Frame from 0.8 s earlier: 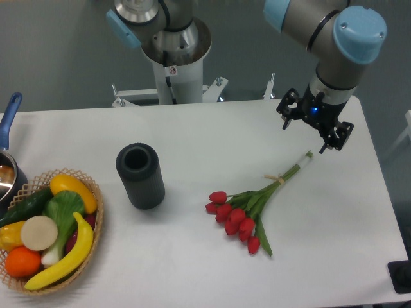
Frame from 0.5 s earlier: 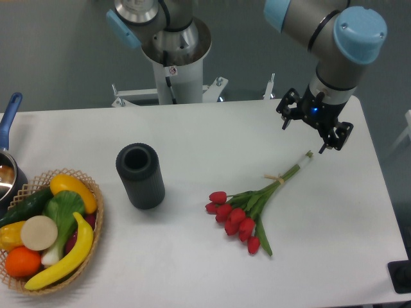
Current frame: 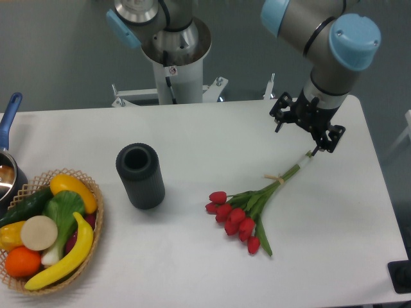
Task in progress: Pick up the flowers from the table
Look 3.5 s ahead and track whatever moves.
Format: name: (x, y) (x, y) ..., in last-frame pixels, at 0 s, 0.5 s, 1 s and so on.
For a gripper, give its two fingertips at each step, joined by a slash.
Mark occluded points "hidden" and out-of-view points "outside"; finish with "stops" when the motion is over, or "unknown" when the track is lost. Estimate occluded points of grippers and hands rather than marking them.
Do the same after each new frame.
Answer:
bunch of red tulips: (253, 205) (253, 205) (253, 205) (253, 205) (253, 205) (252, 205) (253, 208) (268, 210)
gripper: (314, 151)/(281, 129) (300, 160)/(267, 143) (289, 165)/(258, 147) (277, 185)/(248, 167) (274, 195)/(246, 177) (266, 205)/(241, 188) (258, 200)/(253, 197) (274, 199)/(269, 196)

